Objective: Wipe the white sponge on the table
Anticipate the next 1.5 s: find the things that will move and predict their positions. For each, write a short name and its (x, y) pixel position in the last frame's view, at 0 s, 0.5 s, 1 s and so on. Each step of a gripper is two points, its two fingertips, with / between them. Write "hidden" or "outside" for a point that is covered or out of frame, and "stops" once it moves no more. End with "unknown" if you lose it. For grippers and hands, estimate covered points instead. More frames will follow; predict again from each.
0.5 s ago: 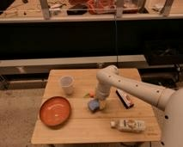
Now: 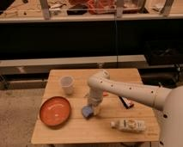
blue sponge: (88, 112) (93, 112) (95, 112) (97, 110)
robot's right gripper: (91, 111)/(90, 110) (96, 111)/(95, 110) (99, 110)/(98, 109) (100, 108)/(99, 107)

